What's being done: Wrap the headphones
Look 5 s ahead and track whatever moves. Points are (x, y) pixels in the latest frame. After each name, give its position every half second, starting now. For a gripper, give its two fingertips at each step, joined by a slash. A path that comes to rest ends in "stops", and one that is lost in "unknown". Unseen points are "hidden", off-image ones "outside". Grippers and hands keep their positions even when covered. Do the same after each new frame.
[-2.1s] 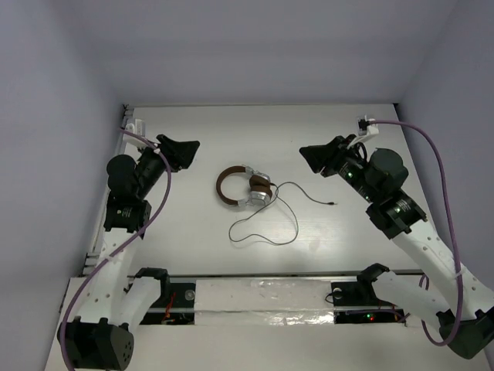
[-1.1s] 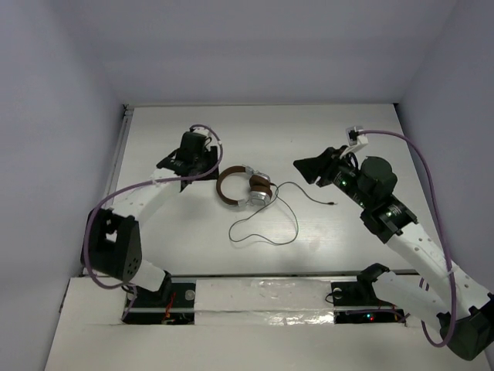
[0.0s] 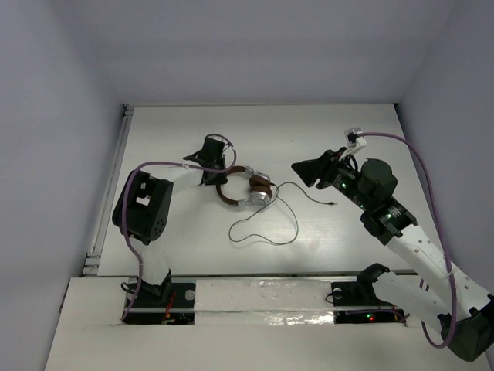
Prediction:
brown and silver headphones: (247, 186) (251, 165) (253, 105) (250, 80) (250, 79) (249, 77) (239, 82) (221, 89) (206, 96) (218, 107) (230, 118)
thin black headphone cable: (276, 215) (283, 200) (286, 169) (283, 153) (283, 152) (286, 150) (277, 155) (265, 161) (263, 161) (259, 163) (255, 165)
robot's left gripper: (218, 182)/(223, 182) (218, 179)/(220, 179) (213, 89)/(215, 89) (212, 75)/(215, 75) (213, 73)/(216, 73) (211, 68)/(214, 68) (202, 64)/(204, 64) (194, 111)/(196, 109) (166, 109)/(167, 107) (192, 130)/(193, 128) (204, 131)/(205, 130)
robot's right gripper: (292, 164)/(301, 162) (295, 163)/(295, 163) (274, 170)/(286, 163) (264, 167)/(277, 161) (256, 167)/(268, 162) (251, 167)/(261, 163) (248, 175)/(248, 175) (256, 199)/(256, 199) (275, 190)/(275, 190) (248, 179)/(248, 179) (240, 191)/(240, 191)

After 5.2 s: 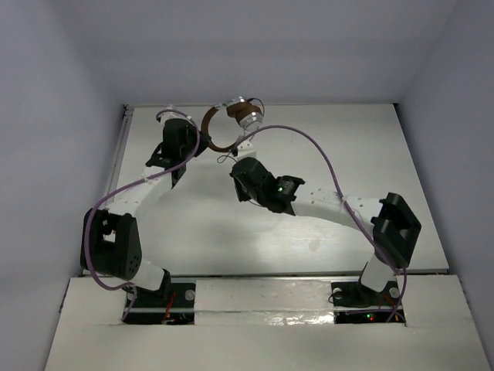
brown and silver headphones: (235, 122) (240, 140) (242, 156) (251, 171) (260, 182) (263, 185) (262, 184) (259, 176) (256, 159) (254, 141) (245, 118)
thin black headphone cable: (253, 165) (259, 171) (266, 175) (275, 175) (280, 171) (281, 170) (282, 172) (281, 172) (276, 169) (273, 164) (267, 152)
robot's left gripper: (208, 138)/(209, 137) (206, 146)/(208, 145) (207, 155)/(209, 155) (217, 169)/(219, 169) (227, 177)/(230, 177) (236, 181)/(238, 181) (231, 175)/(234, 175) (234, 168)/(235, 168) (229, 144)/(231, 144) (228, 132)/(230, 132) (215, 106)/(217, 106)
robot's right gripper: (238, 185)/(238, 185) (250, 180)/(250, 180) (261, 160)/(261, 160) (276, 138)/(276, 138) (280, 125)/(280, 125) (289, 127)/(289, 127) (297, 135)/(297, 135) (287, 147)/(287, 147) (265, 159)/(265, 159) (248, 170)/(249, 169) (252, 182)/(253, 182)

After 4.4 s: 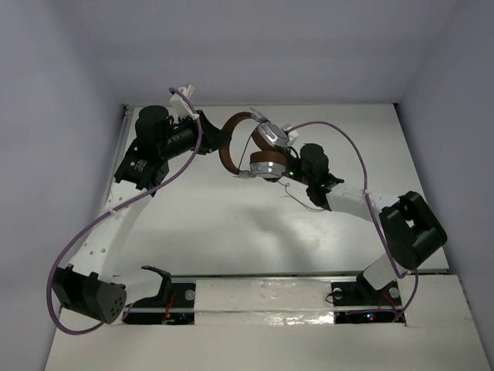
brown and silver headphones: (256, 147) (247, 124) (239, 103) (236, 97) (237, 102) (237, 107) (243, 123) (256, 144) (266, 164) (268, 170) (265, 167)
thin black headphone cable: (274, 168) (269, 156) (264, 145) (262, 141) (253, 143) (244, 146) (250, 153) (263, 161) (273, 167) stops
robot's left gripper: (229, 135)/(231, 136) (217, 113)/(219, 113) (209, 98)/(211, 98) (205, 93)/(207, 92) (200, 103)/(202, 102) (208, 116)/(209, 115) (208, 132)/(211, 131) (227, 146)/(230, 146) (237, 156)/(239, 156) (238, 160)/(241, 160) (231, 153)/(234, 153)
robot's right gripper: (250, 167)/(251, 166) (251, 179)/(252, 178) (254, 182)/(255, 182) (257, 185)/(257, 185) (248, 203)/(248, 203) (231, 206)/(231, 206) (244, 192)/(244, 192) (262, 167)/(262, 167) (278, 143)/(278, 143) (292, 133)/(292, 133) (295, 139)/(295, 139)

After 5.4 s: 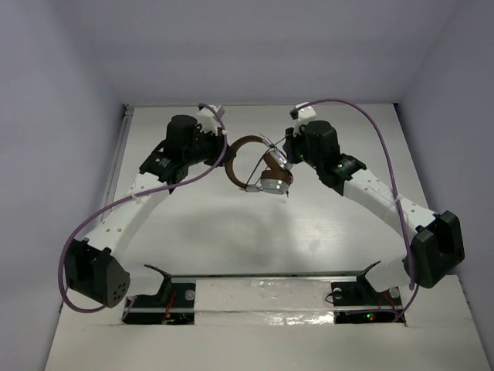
brown and silver headphones: (262, 167) (262, 158) (260, 149) (261, 145) (262, 136) (255, 118) (250, 124) (265, 134) (267, 142) (270, 144) (272, 147)
thin black headphone cable: (270, 163) (267, 157) (264, 151) (263, 148) (262, 142) (258, 135) (251, 140) (259, 147) (262, 147) (266, 146) (269, 148)
robot's left gripper: (234, 153)/(236, 154) (237, 145)/(239, 145) (234, 137)/(236, 137) (234, 135)/(236, 135) (232, 127)/(234, 127) (223, 118)/(225, 117) (215, 125)/(217, 124) (229, 135)/(231, 134) (235, 144)/(237, 144) (238, 149)/(240, 148) (242, 152)/(244, 151)
robot's right gripper: (285, 145)/(287, 144) (272, 161)/(277, 159) (266, 163)/(270, 161) (263, 164)/(266, 163) (264, 169)/(264, 169) (254, 183)/(254, 183) (245, 195)/(245, 195) (238, 186)/(238, 186) (241, 164)/(241, 164) (256, 149)/(256, 149) (263, 148)/(263, 148)

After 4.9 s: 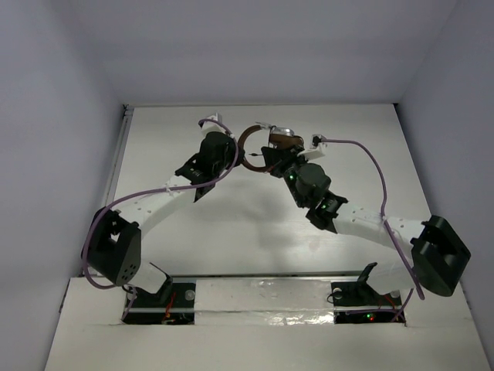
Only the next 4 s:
brown and silver headphones: (272, 147) (272, 149) (275, 150) (276, 142) (271, 136) (272, 150) (271, 162) stops
thin black headphone cable: (269, 148) (269, 150) (272, 150) (274, 143) (268, 139) (270, 154) (270, 164) stops
robot's left gripper: (241, 151)/(244, 150) (243, 152)/(245, 152) (242, 149)/(244, 149) (244, 144)/(247, 144) (238, 139)/(240, 139) (242, 152)/(244, 152) (243, 165)/(245, 164) (237, 162)/(253, 159) (199, 124)/(228, 116)
robot's right gripper: (263, 146)/(263, 146) (256, 153)/(256, 153) (250, 157)/(250, 157) (245, 157)/(256, 161) (246, 166)/(259, 169) (286, 174)/(286, 174) (297, 184)/(309, 185) (301, 180)/(323, 184) (345, 163)/(364, 171)

